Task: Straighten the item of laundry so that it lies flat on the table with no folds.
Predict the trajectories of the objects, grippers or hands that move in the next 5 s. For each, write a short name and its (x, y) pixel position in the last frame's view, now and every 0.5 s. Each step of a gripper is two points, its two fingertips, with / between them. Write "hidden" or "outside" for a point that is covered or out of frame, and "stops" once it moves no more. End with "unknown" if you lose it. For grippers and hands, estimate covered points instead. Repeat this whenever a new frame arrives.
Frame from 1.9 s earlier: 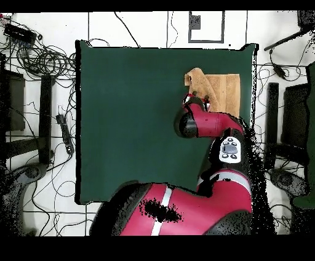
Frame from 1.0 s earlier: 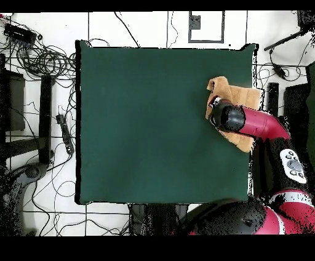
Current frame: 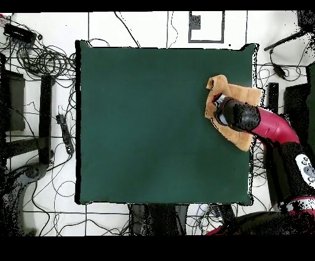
orange towel: (232, 112) (229, 109) (223, 105) (214, 102) (206, 101) (199, 100) (196, 99) (198, 99) (201, 97) (202, 96) (208, 94)
gripper: (216, 97)/(222, 103) (211, 95)/(218, 101) (202, 94)/(210, 99) (196, 92)/(203, 96) (190, 90)/(197, 95) (169, 94)/(177, 98) (158, 111)/(167, 114) (175, 111)/(183, 115) (179, 110)/(187, 114) (180, 110)/(188, 114) (188, 111)/(196, 115)

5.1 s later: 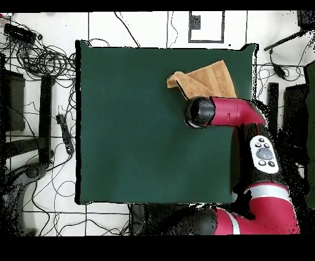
orange towel: (209, 93) (208, 94) (207, 96) (207, 97) (207, 97) (207, 97) (206, 97) (206, 97) (204, 97) (196, 100) (189, 106)
gripper: (194, 110)/(202, 114) (217, 104)/(226, 108) (229, 104)/(238, 109) (240, 106)/(249, 112) (235, 102)/(243, 108) (215, 103)/(223, 109) (209, 102)/(216, 107) (209, 101)/(216, 107) (203, 102)/(211, 107) (192, 106)/(200, 111) (186, 113)/(193, 118)

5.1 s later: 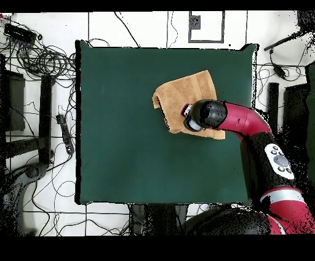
gripper: (185, 114)/(193, 119) (178, 115)/(187, 121) (179, 114)/(187, 118) (203, 102)/(211, 106) (221, 99)/(229, 105) (223, 98)/(229, 104) (223, 97)/(229, 103) (223, 97)/(229, 103) (223, 97)/(229, 103) (215, 97)/(223, 102) (205, 95)/(213, 99)

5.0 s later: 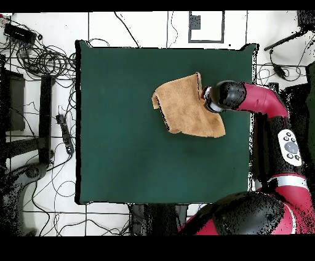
gripper: (205, 95)/(213, 99) (206, 97)/(214, 102) (208, 95)/(216, 99) (219, 86)/(228, 90) (217, 86)/(224, 91) (207, 92)/(214, 98) (203, 92)/(210, 97) (203, 92)/(210, 97) (203, 95)/(212, 99) (208, 95)/(217, 98) (214, 94)/(222, 98)

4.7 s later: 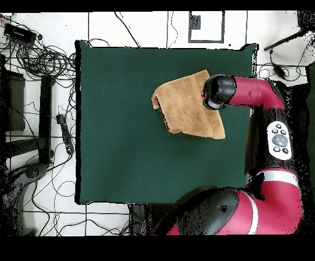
gripper: (211, 94)/(220, 98) (213, 97)/(222, 101) (214, 97)/(221, 102) (214, 97)/(221, 102) (213, 97)/(220, 101) (212, 92)/(220, 97) (214, 86)/(223, 90) (216, 86)/(224, 91) (213, 91)/(221, 96) (211, 93)/(219, 98) (208, 94)/(216, 99)

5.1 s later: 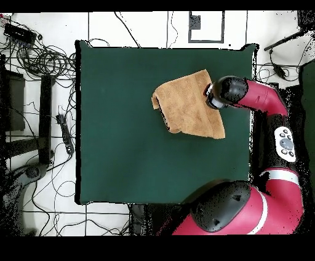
orange towel: (188, 105) (188, 105) (188, 104) (188, 104) (191, 102) (203, 98) (213, 107) (221, 111) (228, 107) (230, 104) (231, 103)
gripper: (208, 94)/(216, 99) (208, 94)/(216, 99) (209, 94)/(209, 94) (209, 94)/(209, 94) (215, 92)/(215, 92) (232, 89)/(232, 89) (244, 115)/(244, 115) (253, 116)/(253, 116) (258, 102)/(258, 102) (254, 96)/(254, 96) (254, 91)/(261, 96)

